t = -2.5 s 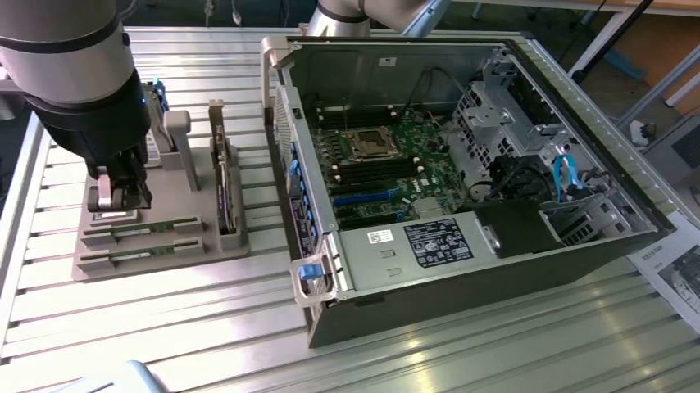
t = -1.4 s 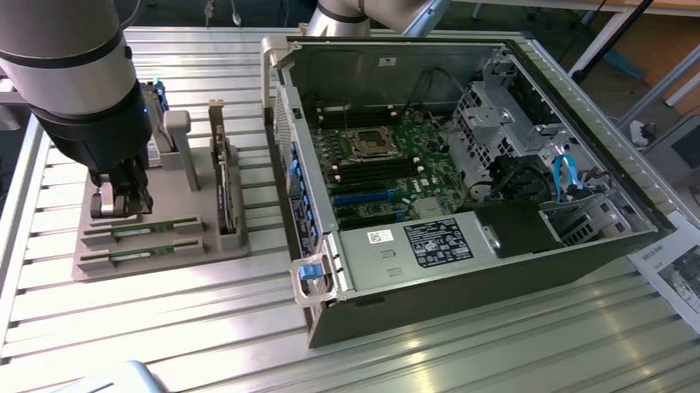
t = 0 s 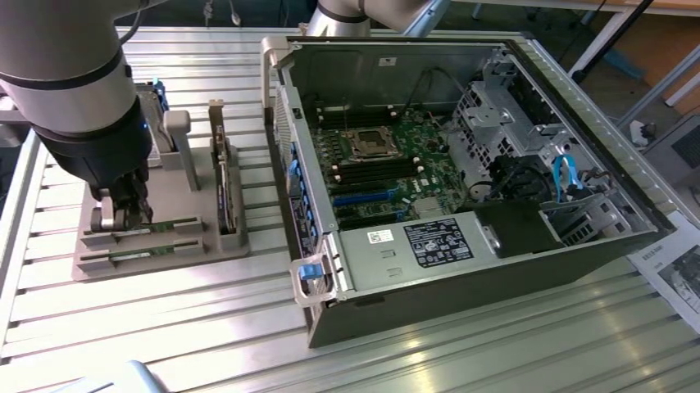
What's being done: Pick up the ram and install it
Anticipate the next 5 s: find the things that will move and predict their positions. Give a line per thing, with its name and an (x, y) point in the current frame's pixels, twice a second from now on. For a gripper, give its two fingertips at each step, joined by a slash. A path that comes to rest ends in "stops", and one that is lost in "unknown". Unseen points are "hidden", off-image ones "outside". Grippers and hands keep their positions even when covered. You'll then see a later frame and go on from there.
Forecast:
robot gripper: (130, 230)/(132, 216) (130, 234)/(132, 219) (130, 239)/(132, 225) (131, 243)/(133, 228) (132, 247)/(135, 233) stops

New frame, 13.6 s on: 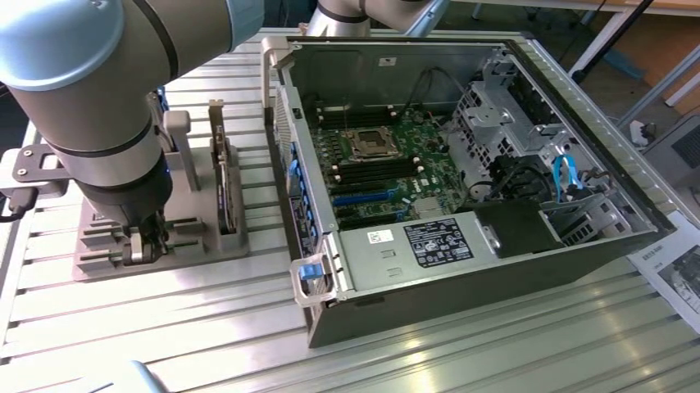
robot gripper: (149, 258)/(151, 245) (149, 256)/(151, 246) (149, 255)/(151, 247) (150, 254)/(151, 248) (150, 253)/(151, 248) (149, 251)/(150, 247) (148, 249)/(149, 245) (147, 247)/(148, 243) (146, 246)/(147, 241) stops

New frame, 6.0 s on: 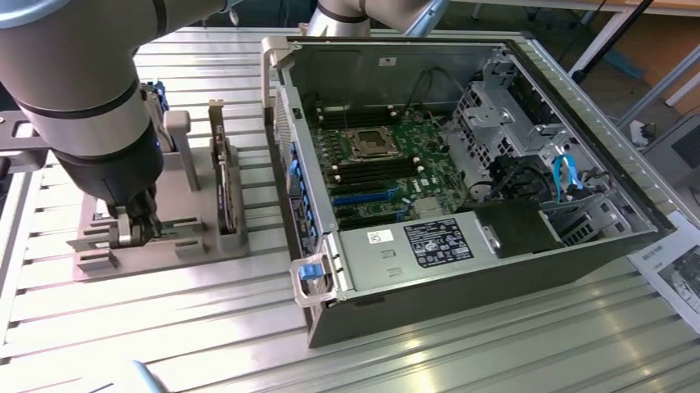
green RAM stick: (131, 239) (129, 237) (127, 234) (126, 231) (124, 228) (121, 225) (115, 219) (110, 211) (105, 204) (100, 197) (96, 190)
robot gripper: (140, 237)/(141, 233) (139, 235)/(140, 230) (137, 232)/(138, 228) (135, 229)/(137, 224) (133, 226)/(135, 222) (132, 223)/(133, 219) (127, 216)/(128, 212) (122, 208)/(123, 204) (117, 200)/(118, 196) (112, 193)/(114, 189) (108, 185)/(109, 181)

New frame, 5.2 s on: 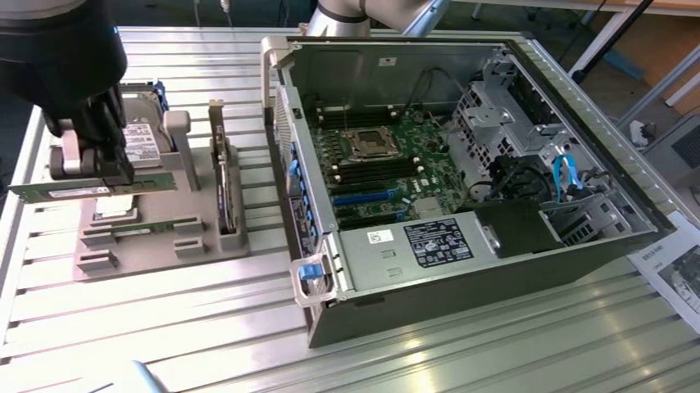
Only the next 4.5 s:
green RAM stick: (94, 187) (90, 182) (83, 175) (78, 169) (72, 165) (77, 165) (81, 164) (86, 164) (91, 163) (95, 163)
robot gripper: (106, 182)/(107, 178) (102, 177)/(103, 172) (96, 169)/(97, 165) (92, 163)/(93, 159) (87, 158)/(89, 154) (92, 158)/(93, 154) (97, 158)/(98, 153) (101, 157)/(102, 153) (106, 157)/(107, 152) (110, 156)/(112, 152)

